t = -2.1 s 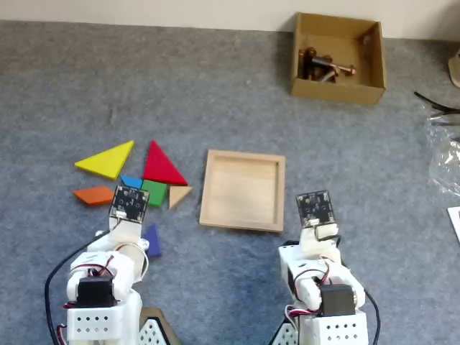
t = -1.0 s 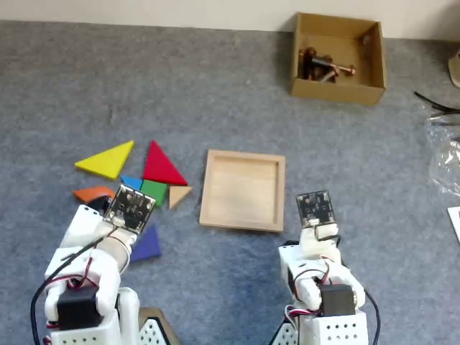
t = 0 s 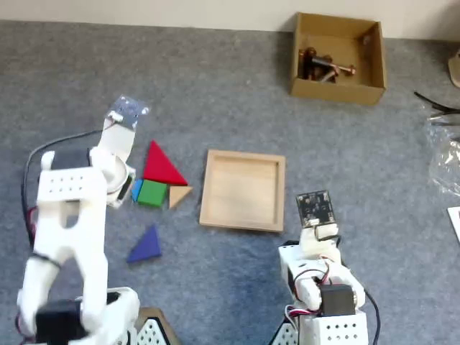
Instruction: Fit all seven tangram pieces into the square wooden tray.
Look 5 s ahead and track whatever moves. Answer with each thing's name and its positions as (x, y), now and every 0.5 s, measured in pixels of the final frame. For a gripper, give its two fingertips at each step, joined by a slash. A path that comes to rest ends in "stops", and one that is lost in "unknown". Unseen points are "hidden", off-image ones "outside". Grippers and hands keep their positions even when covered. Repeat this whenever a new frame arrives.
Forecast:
left gripper: (100, 180)/(107, 183) (105, 165)/(113, 165) (108, 155)/(117, 156) (89, 156)/(103, 168) (89, 152)/(107, 180) (92, 147)/(113, 175) (93, 145)/(117, 172) (97, 147)/(120, 174) stops

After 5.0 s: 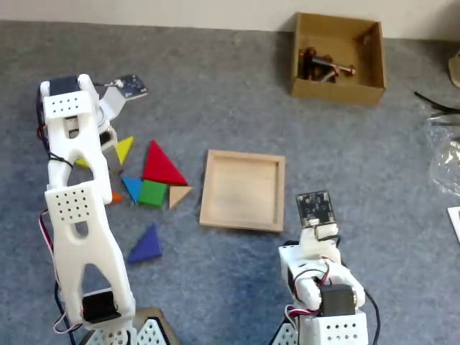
large yellow triangle: (108, 158) (108, 159) (109, 159) (109, 159) (109, 158) (109, 158) (110, 156) (113, 153) (115, 150) (117, 147) (120, 143)
left gripper: (97, 148)/(122, 172) (98, 149)/(119, 177) (98, 149)/(119, 178) (99, 149)/(119, 179) (99, 149)/(119, 179) (99, 149)/(119, 179) (101, 149)/(122, 177) (105, 149)/(130, 172) (110, 147)/(126, 161) (114, 145)/(121, 151) (116, 141)/(123, 147)

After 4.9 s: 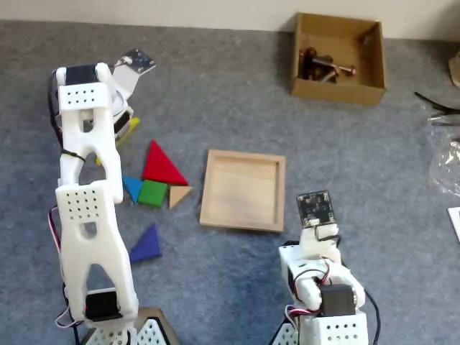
large yellow triangle: (117, 144) (135, 136) (160, 140) (192, 159) (199, 169) (209, 187) (212, 187) (212, 187) (207, 184) stops
left gripper: (114, 142)/(121, 148) (131, 135)/(139, 140) (156, 140)/(164, 144) (187, 158)/(196, 160) (195, 166)/(203, 167) (206, 181)/(214, 183) (208, 182)/(217, 184) (208, 183)/(216, 184) (203, 179)/(211, 180) stops

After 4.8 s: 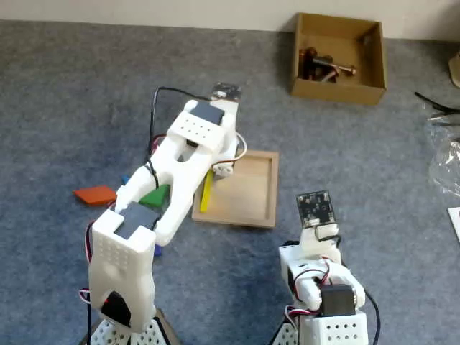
square wooden tray: (236, 188) (235, 188) (234, 188) (234, 188) (234, 188) (234, 188) (234, 188) (234, 188) (234, 188) (234, 186) (227, 192)
left gripper: (204, 180)/(213, 183) (202, 180)/(211, 181) (198, 179)/(216, 180) (198, 178)/(228, 181) (207, 182)/(237, 188) (219, 188)/(247, 199) (224, 190)/(247, 201) (224, 188)/(241, 198) (224, 187)/(235, 195) (224, 186)/(231, 193) (221, 187)/(226, 194)

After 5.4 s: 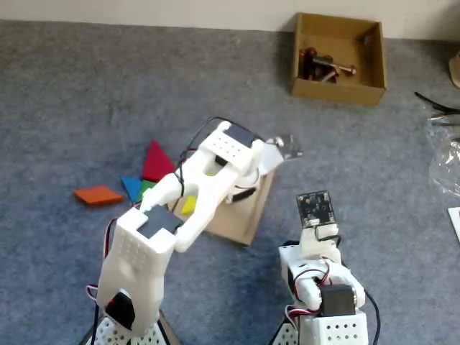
left gripper: (218, 188)/(223, 195) (216, 185)/(221, 191) (215, 181)/(220, 188) (216, 178)/(221, 185) (189, 169)/(195, 174) (162, 159)/(169, 163) (135, 149)/(143, 152) (131, 151)/(139, 153) (136, 167)/(143, 169) (141, 174)/(152, 179) (146, 175)/(164, 183)

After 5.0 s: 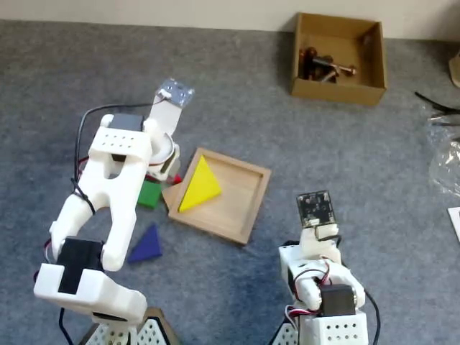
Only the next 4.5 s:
left gripper: (146, 175)/(164, 183) (142, 167)/(170, 169) (142, 170)/(178, 168) (143, 172)/(179, 164) (143, 173)/(177, 159) (144, 172)/(178, 159) (146, 171)/(180, 159) (146, 169)/(169, 162) (148, 164)/(161, 160) (149, 167)/(160, 165)

